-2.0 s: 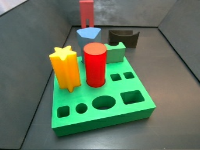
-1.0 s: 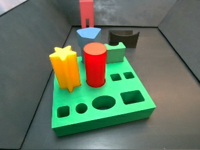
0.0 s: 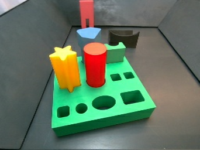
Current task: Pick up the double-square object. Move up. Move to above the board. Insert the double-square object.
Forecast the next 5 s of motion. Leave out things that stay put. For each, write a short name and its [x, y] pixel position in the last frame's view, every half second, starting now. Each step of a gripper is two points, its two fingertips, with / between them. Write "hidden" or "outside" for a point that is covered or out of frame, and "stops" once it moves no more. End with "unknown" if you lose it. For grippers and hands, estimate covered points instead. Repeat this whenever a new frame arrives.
red two-legged double-square block: [87, 17] [87, 17] [87, 17] [88, 16] [89, 16] [89, 15] [89, 12] [88, 5] [84, 1] [82, 0] hidden
gripper: [99, 0]/outside [96, 3]/[79, 2] [97, 9]/[80, 9] [96, 11]/[80, 11] [93, 10]/[86, 10] [93, 11]/[86, 11] [93, 4]/[86, 4] outside outside outside outside

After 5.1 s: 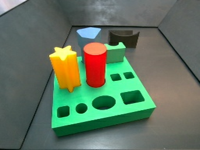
red two-legged double-square block: hidden hidden [86, 0] [90, 1] [94, 1] [106, 2] [116, 4] [125, 7] [131, 23] [132, 39] [131, 46]
gripper: outside outside outside outside outside outside outside outside [142, 13]/[124, 14] [139, 32]/[123, 33] [138, 41]/[123, 42]

